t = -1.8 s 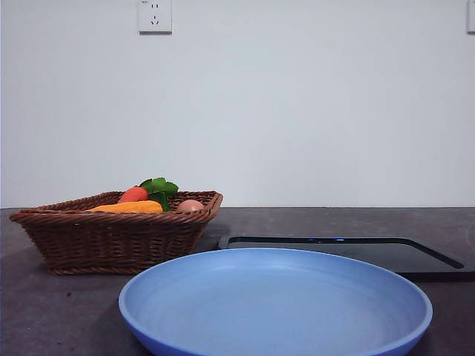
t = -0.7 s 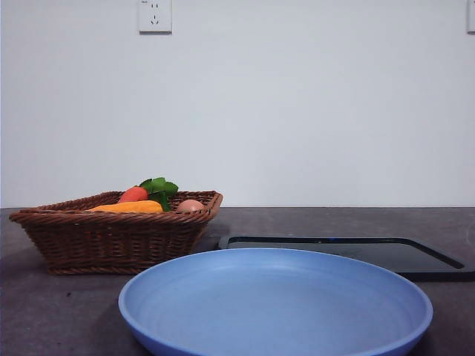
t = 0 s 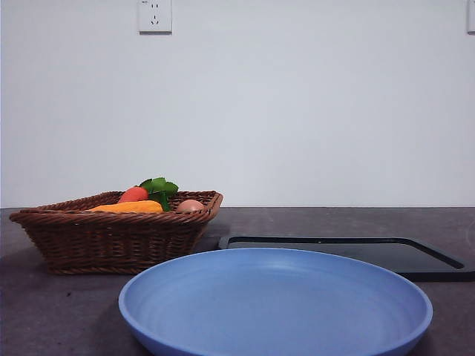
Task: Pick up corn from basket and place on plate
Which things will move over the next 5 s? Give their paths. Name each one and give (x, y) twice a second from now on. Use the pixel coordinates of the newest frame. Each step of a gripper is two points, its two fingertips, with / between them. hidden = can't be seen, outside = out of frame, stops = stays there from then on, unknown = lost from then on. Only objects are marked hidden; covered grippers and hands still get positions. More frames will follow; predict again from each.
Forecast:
blue plate: (275, 308) (275, 308) (275, 308) (275, 308) (273, 310) (298, 271) (329, 158) (340, 106) (344, 115) (333, 144) (299, 165)
orange-yellow corn cob: (125, 214) (125, 214) (125, 214) (125, 214) (125, 214) (125, 214) (125, 214) (125, 214) (128, 214) (128, 160) (186, 95)
left gripper: outside outside outside outside outside (1, 100)/(48, 65) (58, 142)/(103, 128) (99, 209)/(139, 211) (102, 218)/(135, 221) (104, 166)/(137, 170) (169, 114)/(200, 100)
right gripper: outside outside (436, 131)/(460, 161) (362, 236)/(402, 261) (364, 293)/(388, 300) (394, 236)/(408, 239) (427, 130)/(443, 137) (441, 92)/(457, 101) (444, 96)/(459, 105) (432, 119)/(446, 125) (387, 154)/(399, 158)

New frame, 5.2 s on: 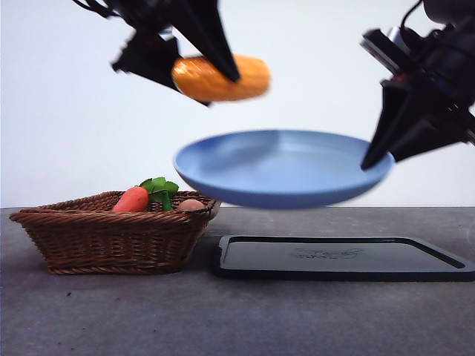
blue plate: (284, 168) (282, 162) (278, 159) (280, 162) (284, 162) (302, 175) (327, 214) (325, 237) stops
orange-yellow corn cob: (221, 78) (253, 130) (262, 143) (270, 150) (284, 155) (300, 173) (323, 213) (321, 234) stops
left gripper: (207, 104)/(236, 79) (236, 156)/(267, 135) (234, 154)/(282, 139) (225, 159)/(284, 137) (240, 107)/(289, 64) (238, 49)/(284, 4) (236, 25)/(282, 0) (233, 26)/(280, 0) (231, 27)/(278, 0) (228, 28)/(275, 0) (224, 29)/(270, 0)
right gripper: (364, 168)/(376, 170) (363, 161)/(374, 164) (359, 159)/(371, 161) (361, 161)/(373, 162) (364, 161)/(375, 163) (375, 174)/(385, 176) (394, 214)/(404, 217) (390, 240)/(403, 245) (384, 238)/(409, 251) (399, 194)/(429, 212) (423, 87)/(452, 113)

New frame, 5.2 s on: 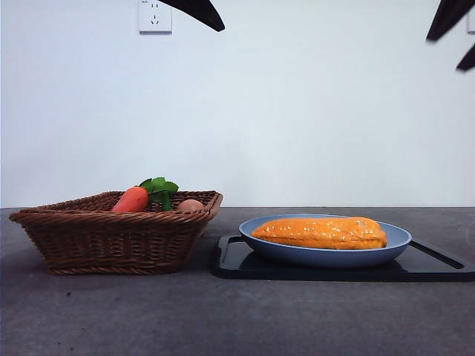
left gripper: (222, 30)/(269, 0) (223, 14)/(269, 0) (235, 9)/(280, 0) outside outside outside outside outside outside outside outside
right gripper: (430, 40)/(459, 70) (463, 22)/(473, 48) (461, 25)/(474, 50) (458, 26)/(474, 50) (456, 25)/(474, 50) (450, 23)/(474, 48) (440, 21)/(474, 45) (436, 19)/(474, 43) stops

